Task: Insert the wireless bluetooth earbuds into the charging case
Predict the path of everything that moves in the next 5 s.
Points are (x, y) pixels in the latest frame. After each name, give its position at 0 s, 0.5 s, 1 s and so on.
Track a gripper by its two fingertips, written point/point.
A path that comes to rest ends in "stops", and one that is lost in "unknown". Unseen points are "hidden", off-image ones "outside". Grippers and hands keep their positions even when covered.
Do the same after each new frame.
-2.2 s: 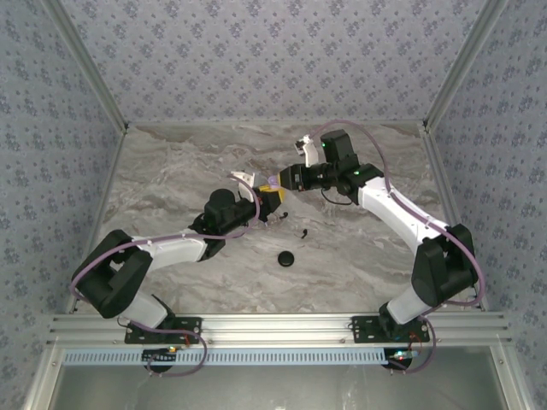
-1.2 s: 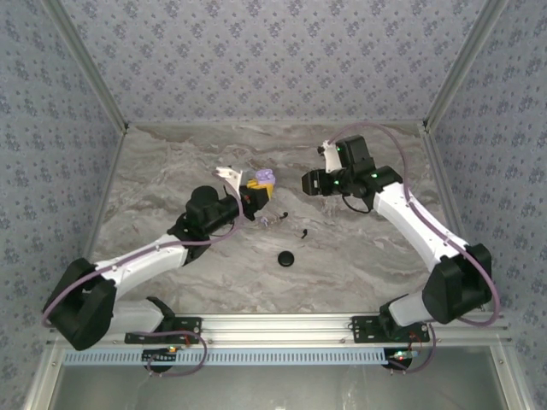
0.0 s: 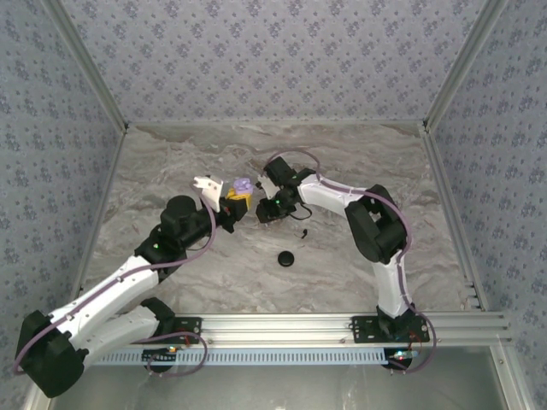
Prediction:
robot's right gripper: (262, 219)/(269, 216) (261, 219)/(268, 217) (264, 220)/(267, 219) (277, 208)/(280, 207) (307, 204)/(310, 204) (312, 213)/(315, 212) (310, 213)/(320, 211) (308, 213)/(319, 213) (311, 213)/(319, 213) (313, 213)/(318, 213) (303, 214)/(310, 213)

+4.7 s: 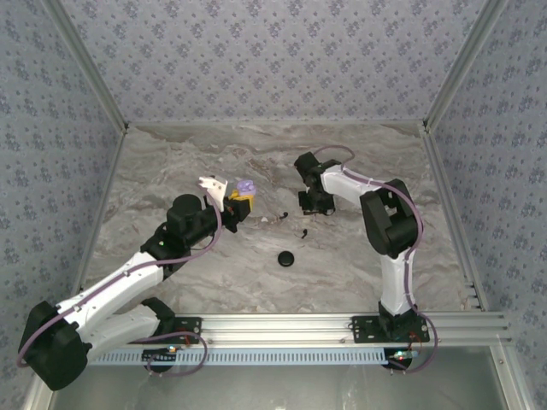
purple charging case: (246, 188) (246, 188) (246, 188) (246, 188) (246, 188) (246, 188) (248, 189) (256, 194) (268, 196) (273, 196) (276, 194)
robot's left gripper: (246, 195)/(251, 197) (246, 195)/(251, 197) (246, 195)/(251, 197) (246, 195)/(251, 197) (246, 195)/(251, 197) (246, 194)/(251, 196) (247, 194)/(251, 196) (256, 200)/(260, 202) (268, 202)/(271, 204) (273, 202)/(276, 204) (277, 198)/(281, 200)
robot's right gripper: (310, 213)/(315, 212) (301, 215)/(311, 212) (302, 213)/(311, 213) (303, 213)/(311, 213) (303, 213)/(311, 213) (302, 215)/(309, 214) (304, 214)/(309, 214) (305, 212)/(310, 212) (303, 193)/(307, 193) (291, 181)/(296, 180) (278, 184)/(283, 182)

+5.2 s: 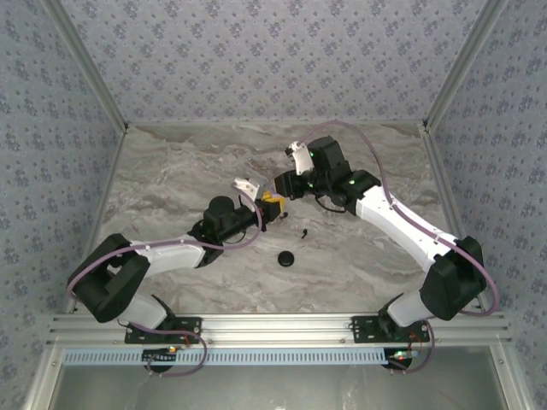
purple charging case: (277, 193) (277, 193) (277, 193) (277, 192) (277, 192) (277, 190) hidden hidden hidden (288, 194) (292, 199)
robot's left gripper: (279, 196)/(282, 199) (279, 196)/(283, 199) (279, 196)/(283, 198) (279, 196)/(283, 198) (279, 197)/(283, 199) (279, 193)/(283, 195) (279, 193)/(282, 194) (279, 192)/(282, 194) (278, 196)/(282, 198) (285, 199)/(288, 202) (292, 205)/(294, 208)
robot's right gripper: (275, 184)/(280, 182) (274, 183)/(278, 182) (273, 184)/(278, 182) (273, 184)/(278, 182) (272, 180)/(277, 179) (271, 181)/(275, 179) (272, 181)/(276, 180) (272, 183)/(278, 180) (281, 181)/(289, 178) (309, 181)/(317, 179) (304, 189)/(308, 188)

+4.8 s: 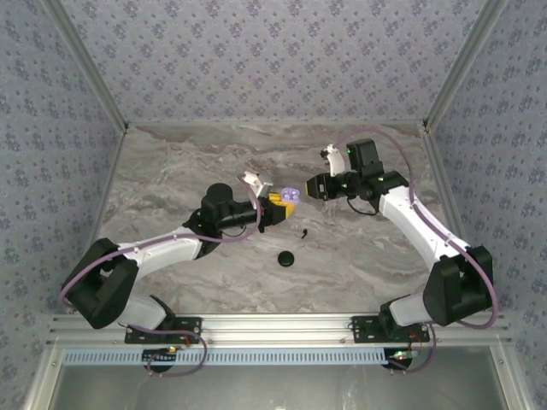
purple charging case: (291, 196) (292, 200) (292, 200) (288, 193) (280, 178) (278, 171) hidden hidden (281, 170) stops
robot's left gripper: (290, 202)/(292, 206) (292, 206)/(294, 209) (292, 205)/(294, 208) (289, 198)/(292, 201) (277, 182)/(281, 183) (276, 178)/(280, 178) (275, 174)/(278, 173) (275, 174)/(283, 172) (267, 172)/(281, 169) (248, 174)/(266, 175) (249, 208)/(266, 212)
robot's right gripper: (306, 188)/(311, 187) (300, 190)/(303, 189) (298, 194)/(300, 193) (303, 190)/(307, 188) (322, 192)/(327, 191) (325, 206)/(330, 205) (325, 211)/(331, 211) (323, 213)/(329, 212) (324, 212)/(331, 212) (326, 217)/(334, 217) (326, 227)/(335, 226)

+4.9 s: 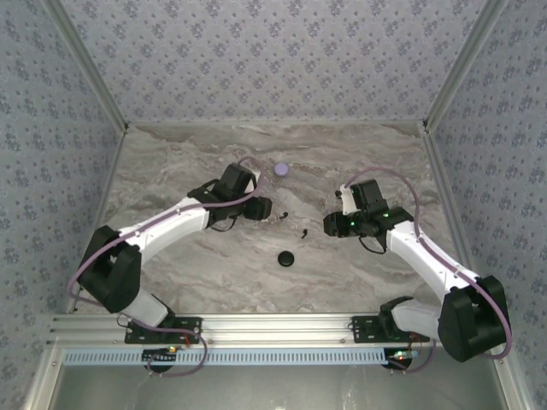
robot's left gripper: (249, 203)/(266, 207) (263, 234)/(276, 238) (277, 262)/(283, 265) (285, 271)/(288, 272) (280, 270)/(283, 270) (276, 262)/(280, 263) (266, 254)/(272, 255) (263, 249)/(277, 248) (270, 251)/(282, 249) (275, 251)/(286, 249) (281, 252)/(289, 251)
robot's right gripper: (326, 226)/(335, 225) (325, 232)/(334, 231) (315, 240)/(323, 239) (308, 244)/(313, 244) (297, 245)/(301, 245) (297, 246)/(301, 246) (300, 247)/(304, 247) (298, 249)/(304, 249) (294, 248)/(300, 248) stops

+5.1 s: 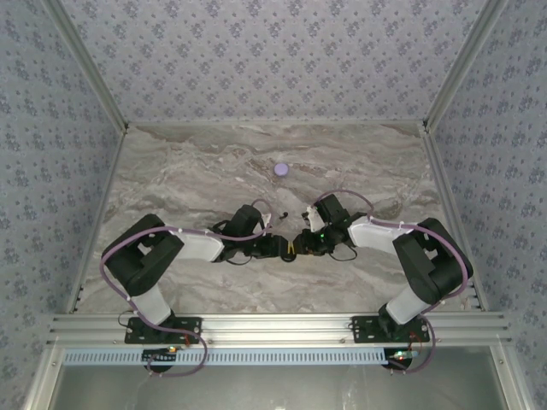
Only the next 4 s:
black charging case: (288, 254) (289, 254) (289, 254) (288, 252) (287, 253) (281, 241) (282, 229) (285, 219) (288, 208)
robot's left gripper: (281, 252)/(289, 251) (282, 252)/(289, 251) (283, 253)/(289, 251) (283, 253)/(291, 251) (285, 259)/(291, 257) (280, 250)/(284, 250) (277, 217)/(280, 218) (285, 214)/(286, 215) (288, 211)/(290, 213)
robot's right gripper: (294, 251)/(299, 251) (294, 251)/(299, 251) (294, 250)/(298, 251) (294, 249)/(297, 250) (295, 251)/(298, 251) (302, 239)/(307, 240) (307, 208)/(314, 207) (300, 205)/(305, 198) (294, 207)/(298, 201)

